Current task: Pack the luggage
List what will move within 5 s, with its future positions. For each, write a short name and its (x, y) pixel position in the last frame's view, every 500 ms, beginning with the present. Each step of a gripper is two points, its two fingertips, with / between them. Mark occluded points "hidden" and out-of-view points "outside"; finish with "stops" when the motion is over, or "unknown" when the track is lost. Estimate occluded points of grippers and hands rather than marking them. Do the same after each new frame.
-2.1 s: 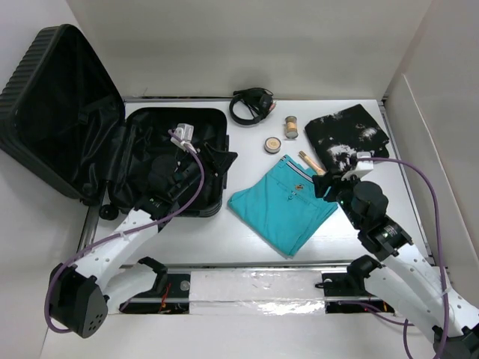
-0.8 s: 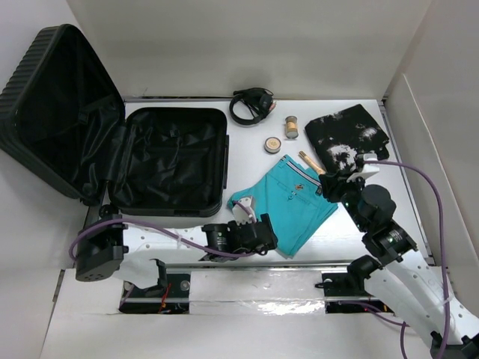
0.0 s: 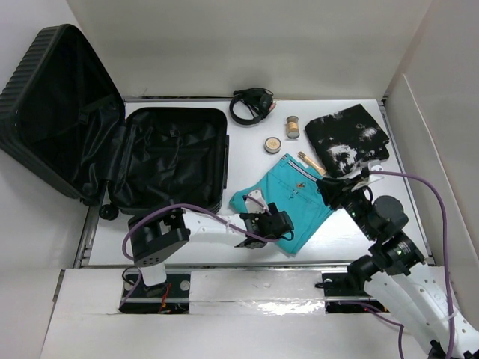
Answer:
folded turquoise shorts: (284, 203) (271, 191) (259, 179) (208, 148) (180, 153) (173, 156) stops
round powder jar: (272, 145) (272, 145) (272, 145) (272, 145) (272, 145) (272, 145) (272, 145) (272, 145) (272, 145) hidden (192, 167)
robot's left gripper: (265, 231)/(279, 225) (263, 223)/(266, 222) (247, 167)/(250, 167) (166, 125)/(168, 124) (139, 153)/(142, 152) (120, 160)/(135, 149) (167, 156)/(169, 156) (181, 173)/(191, 176) stops
robot's right gripper: (316, 179)/(321, 178) (314, 181)/(317, 180) (314, 180)/(317, 179) (322, 180)/(325, 179) (318, 181)/(321, 180) (313, 181)/(313, 181) (280, 170)/(300, 167) (261, 149)/(281, 147) (267, 143)/(281, 142) (241, 133)/(257, 127) (255, 116)/(256, 116)

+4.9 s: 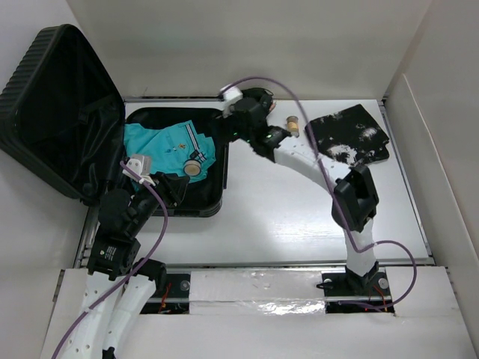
small beige bottle: (293, 127) (290, 128) (287, 129) (284, 132) (245, 118) (216, 146) (195, 175) (179, 197) stops
beige cosmetic tube: hidden (311, 164) (311, 164) (311, 164) (311, 164) (311, 164) (311, 164) (311, 164) (300, 165) (261, 156) hidden
robot's right gripper: (218, 129)/(230, 122) (291, 117)/(308, 116) (283, 127)/(290, 126) (281, 131)/(288, 130) (243, 120)/(249, 118) (246, 133)/(249, 132) (299, 155)/(315, 157) (302, 158)/(317, 159) (300, 166)/(303, 166) (251, 152)/(253, 152) (215, 127)/(218, 126)

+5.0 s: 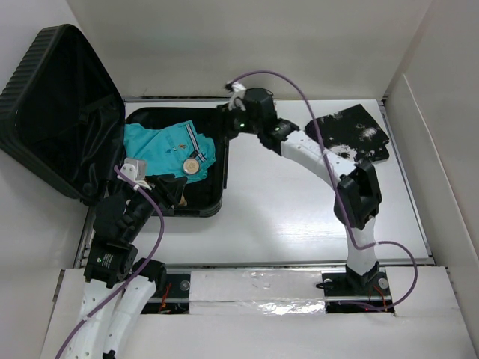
black headphones: (251, 105) (251, 105) (251, 105) (252, 106) (258, 119) (255, 119) (254, 120) (254, 122) (252, 119) (220, 117) (190, 140)
robot's right gripper: (206, 131)/(213, 128) (260, 102)/(278, 107) (255, 113)/(269, 117) (262, 121)/(272, 124) (279, 128)/(291, 130) (280, 124)/(289, 125) (273, 124)/(287, 125) (269, 129)/(278, 130) (272, 133)/(274, 133) (194, 107)/(200, 106) (261, 118)/(262, 118)

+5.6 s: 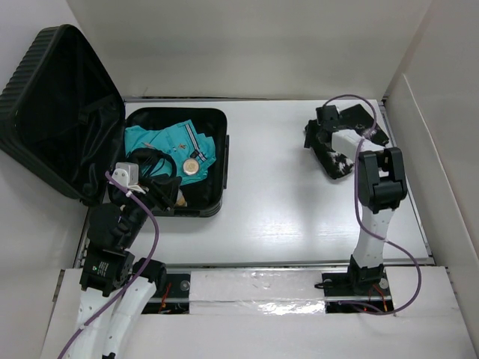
folded black-and-white garment: (347, 140) (324, 144) (297, 148) (297, 148) (297, 148) (297, 148) (298, 147) (248, 130) (190, 128) (161, 146) (162, 149)
robot's left gripper: (169, 173)/(181, 176) (170, 173)/(181, 176) (186, 169)/(190, 170) (234, 159)/(236, 159) (258, 162)/(277, 159) (260, 164)/(279, 158) (275, 156)/(278, 155) (259, 133)/(262, 133) (135, 137)/(139, 134) (140, 161)/(143, 159) (152, 170)/(155, 167)
robot's right gripper: (311, 146)/(327, 148) (315, 145)/(315, 145) (265, 152)/(280, 152) (303, 150)/(304, 150) (326, 143)/(343, 147) (323, 146)/(340, 149) (320, 148)/(337, 151) (321, 148)/(337, 150) (317, 149)/(334, 151) (314, 151)/(331, 152) (313, 151)/(330, 152)

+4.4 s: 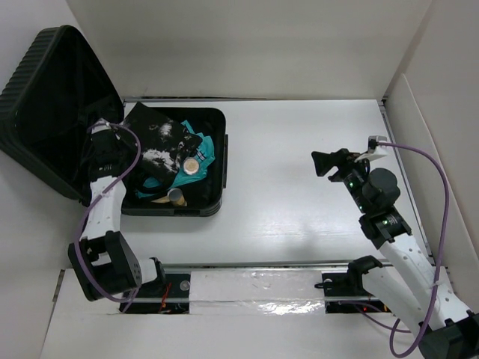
black hard-shell suitcase: (109, 129) (109, 129) (109, 129) (109, 129) (116, 129) (141, 133) (165, 138) (177, 148) (179, 150) (181, 150) (201, 149)
folded turquoise shorts: (171, 155) (171, 155) (171, 155) (171, 155) (172, 155) (177, 153) (182, 153) hidden hidden hidden hidden
round powder jar: (191, 166) (195, 165) (198, 164) (198, 164) (199, 163) (205, 162) (209, 161) hidden hidden hidden hidden
small beige bottle: (177, 197) (177, 197) (177, 197) (177, 197) (179, 197) (184, 195) (188, 194) hidden hidden hidden hidden
beige cosmetic tube: (164, 199) (164, 199) (164, 199) (164, 199) (165, 198) (171, 196) (174, 195) hidden hidden hidden hidden
black headphones: (151, 170) (151, 170) (151, 170) (151, 170) (153, 169) (158, 168) (162, 167) hidden hidden hidden hidden
folded black-and-white garment: (161, 145) (162, 148) (162, 150) (162, 150) (164, 150) (170, 148) (174, 147) hidden hidden hidden hidden
robot's left gripper: (136, 156)/(140, 154) (152, 169)/(154, 166) (135, 175)/(146, 162) (53, 173)/(63, 150) (44, 175)/(50, 164) (86, 158)/(89, 156) (165, 161)/(190, 167) (179, 130)/(195, 134) (107, 123)/(109, 121) (111, 164)/(113, 162) (169, 178)/(171, 177)
robot's right gripper: (314, 151)/(331, 152) (313, 151)/(330, 152) (310, 153)/(325, 153) (308, 157)/(312, 156) (300, 159)/(306, 158) (295, 161)/(301, 160) (292, 162)/(299, 161) (296, 161)/(296, 161) (292, 161)/(292, 161) (291, 162)/(291, 162) (308, 154)/(309, 154)

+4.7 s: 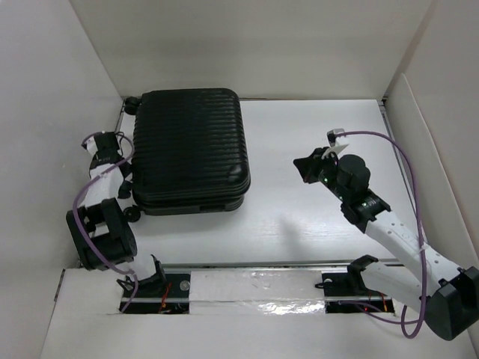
black hard-shell suitcase: (189, 152) (213, 146) (235, 141) (235, 141) (237, 142) (242, 148) (249, 154) (251, 155) (252, 154) (250, 148) (250, 141)
robot's left gripper: (124, 175)/(126, 174) (208, 193)/(210, 192) (209, 163)/(222, 159) (151, 92)/(161, 83) (160, 116)/(169, 108) (176, 149)/(183, 141) (199, 194)/(204, 191) (220, 217)/(225, 216) (224, 216)/(229, 215) (237, 219)/(241, 219) (255, 212)/(259, 212)
robot's right gripper: (295, 159)/(295, 159) (316, 152)/(319, 152) (323, 152)/(324, 152) (312, 159)/(312, 159) (305, 162)/(305, 162) (307, 134)/(307, 134) (293, 102)/(293, 102) (243, 84)/(253, 83) (322, 155)/(322, 155) (323, 158)/(323, 158) (316, 124)/(321, 125)

